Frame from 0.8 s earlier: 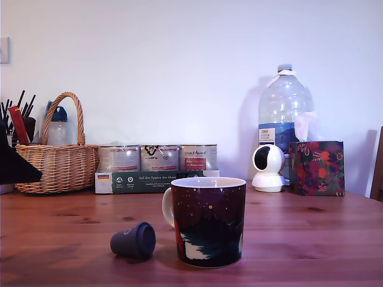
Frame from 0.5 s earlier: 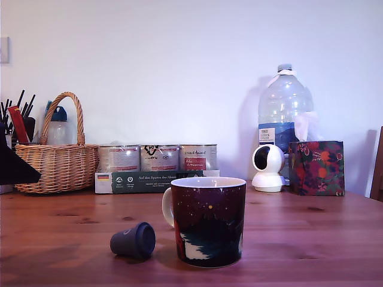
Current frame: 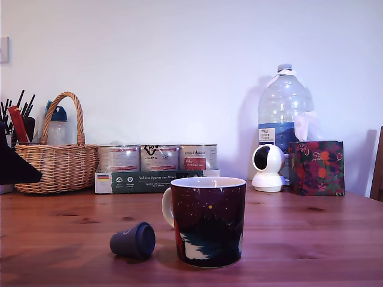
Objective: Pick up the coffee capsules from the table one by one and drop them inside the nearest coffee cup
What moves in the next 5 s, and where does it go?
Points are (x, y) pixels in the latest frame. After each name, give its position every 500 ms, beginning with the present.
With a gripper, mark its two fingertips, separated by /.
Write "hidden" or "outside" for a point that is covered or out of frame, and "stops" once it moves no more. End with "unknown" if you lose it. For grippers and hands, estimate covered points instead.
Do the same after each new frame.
dark blue coffee capsule: (133, 242) (133, 242) (133, 242) (133, 242) (133, 242) (133, 242) (133, 242) (133, 242) (135, 242) (136, 243) (129, 222)
gripper: (13, 176)/(39, 178) (44, 166)/(63, 170) (59, 186)/(76, 192) (77, 193)/(84, 209) (98, 202)/(94, 221) (115, 212)/(111, 231) (124, 223)/(121, 241) (139, 236)/(136, 255) (139, 246)/(136, 264) (137, 252)/(135, 261) (129, 237)/(126, 245)

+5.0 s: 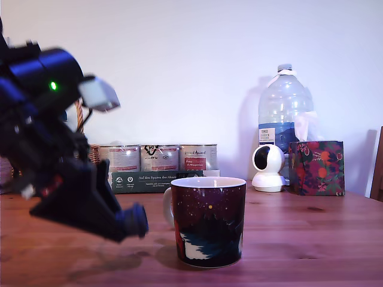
dark blue coffee capsule: (129, 222) (146, 176) (161, 135) (176, 118) (196, 126) (203, 176) (204, 181) hidden hidden hidden hidden
gripper: (129, 237)/(126, 245) (132, 170)/(132, 172) (154, 152)/(159, 148) (168, 156)/(175, 151) (195, 159)/(204, 153) (190, 190)/(200, 188) (193, 193)/(203, 192) (200, 188)/(210, 187) (199, 183)/(228, 178) (199, 119)/(207, 115) (155, 92)/(155, 92)

